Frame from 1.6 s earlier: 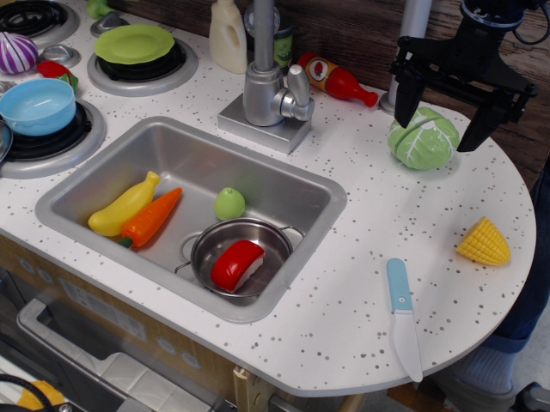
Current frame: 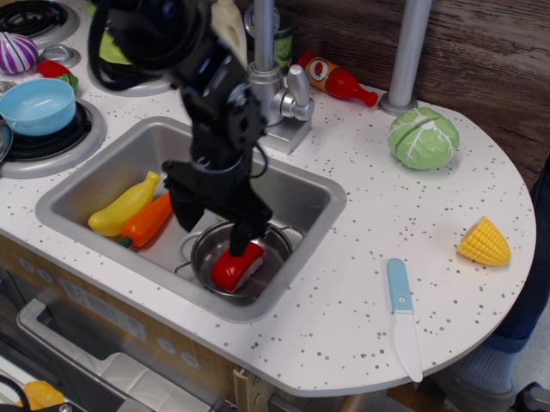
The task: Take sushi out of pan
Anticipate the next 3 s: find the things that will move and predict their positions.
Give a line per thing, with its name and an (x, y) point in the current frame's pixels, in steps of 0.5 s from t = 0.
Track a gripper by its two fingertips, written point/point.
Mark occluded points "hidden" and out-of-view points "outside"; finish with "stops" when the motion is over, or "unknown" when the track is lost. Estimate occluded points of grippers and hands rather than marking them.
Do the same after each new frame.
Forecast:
red and white toy sushi: (238, 266) (238, 266) (238, 266) (238, 259) (266, 241) (328, 225) (348, 247)
black robot gripper: (188, 230)/(236, 255) (195, 251)/(239, 276) (210, 260)/(250, 284) (212, 261)/(249, 282) (238, 250)/(276, 268) (296, 241)/(344, 258) (317, 264)/(366, 281)

